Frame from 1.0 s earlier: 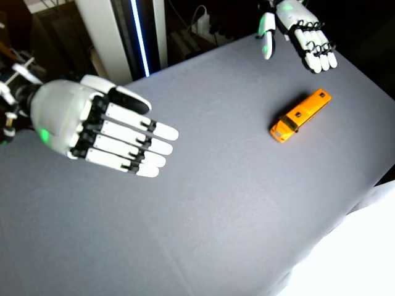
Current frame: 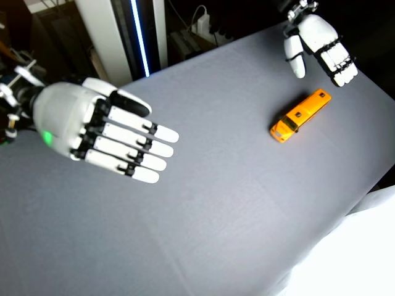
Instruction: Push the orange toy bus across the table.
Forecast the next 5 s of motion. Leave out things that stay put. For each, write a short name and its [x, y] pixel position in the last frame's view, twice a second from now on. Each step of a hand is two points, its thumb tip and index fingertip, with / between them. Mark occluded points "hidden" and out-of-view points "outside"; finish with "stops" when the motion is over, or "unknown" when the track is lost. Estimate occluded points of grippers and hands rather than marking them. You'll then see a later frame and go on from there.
orange toy bus: [300, 115] [300, 115] [300, 115] [300, 115] [284, 128] [257, 151] [230, 174] [204, 195] [182, 215] [159, 234] [145, 246]
left robot hand: [149, 112]/[177, 138] [150, 112]/[177, 137] [150, 112]/[177, 137] [150, 112]/[177, 137] [150, 112]/[177, 138] [150, 112]/[177, 138] [147, 112]/[174, 133] [144, 112]/[171, 128] stops
right robot hand: [301, 76]/[340, 85] [297, 81]/[334, 89] [293, 86]/[329, 92] [290, 90]/[321, 95] [276, 96]/[309, 105] [278, 89]/[313, 102] [272, 65]/[319, 74] [267, 48]/[322, 53] [267, 46]/[322, 51] stops

